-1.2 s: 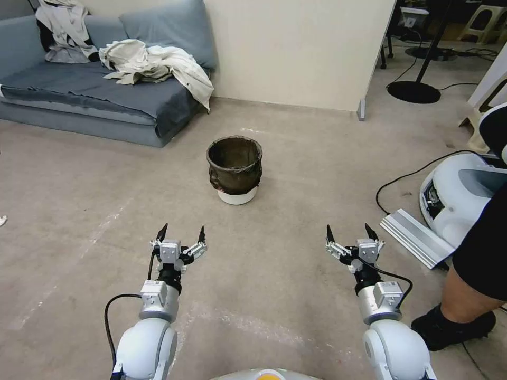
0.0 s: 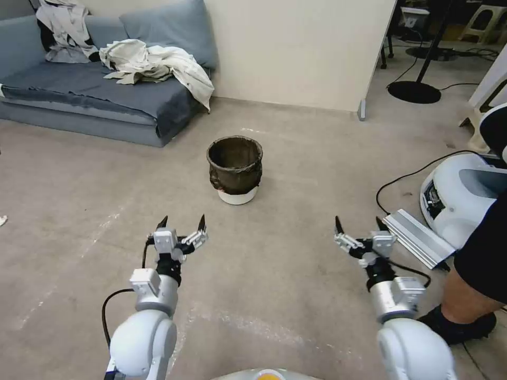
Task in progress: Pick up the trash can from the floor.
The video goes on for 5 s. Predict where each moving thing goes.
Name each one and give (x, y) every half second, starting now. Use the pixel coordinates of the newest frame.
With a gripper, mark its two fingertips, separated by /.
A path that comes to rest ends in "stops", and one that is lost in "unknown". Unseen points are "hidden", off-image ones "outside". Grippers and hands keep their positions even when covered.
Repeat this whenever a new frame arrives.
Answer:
trash can with dark liner: (235, 169) (235, 169) (237, 169) (244, 169) (246, 169) (246, 179) (246, 204) (246, 218) (246, 221) stops
robot's left gripper: (169, 214)/(205, 211) (153, 211)/(191, 206) (154, 213)/(192, 208) (154, 214)/(192, 209) (151, 214)/(190, 209) (151, 213)/(190, 208) (152, 212)/(190, 208) (153, 210)/(191, 205) (185, 208)/(215, 203) (202, 203)/(229, 197) (206, 209)/(230, 202)
robot's right gripper: (380, 215)/(340, 214) (389, 208)/(347, 206) (390, 202)/(350, 201) (387, 202)/(348, 201) (382, 200)/(343, 201) (381, 200)/(342, 200) (379, 200)/(341, 201) (377, 198)/(339, 200) (378, 199)/(340, 201) (391, 204)/(351, 204) (391, 203)/(351, 203)

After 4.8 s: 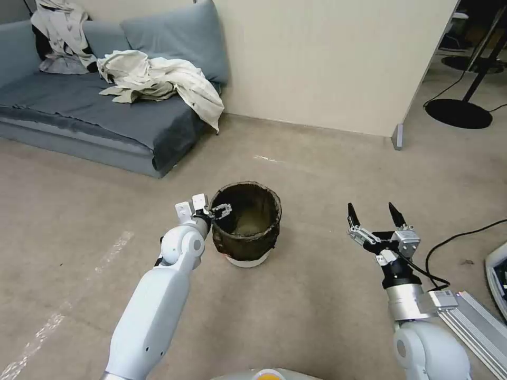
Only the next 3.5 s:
trash can with dark liner: (246, 223) (246, 223) (251, 224) (250, 219) (246, 209) (242, 211) stops
robot's left gripper: (205, 207)/(230, 201) (211, 211)/(230, 205) (220, 210)/(224, 209) (221, 207)/(222, 206) (210, 194)/(211, 194) (205, 196)/(206, 195) (205, 197)/(206, 197) unknown
robot's right gripper: (391, 203)/(352, 203) (391, 202)/(351, 203) (389, 203)/(350, 203) (388, 203)/(349, 204) (384, 202)/(346, 203) stops

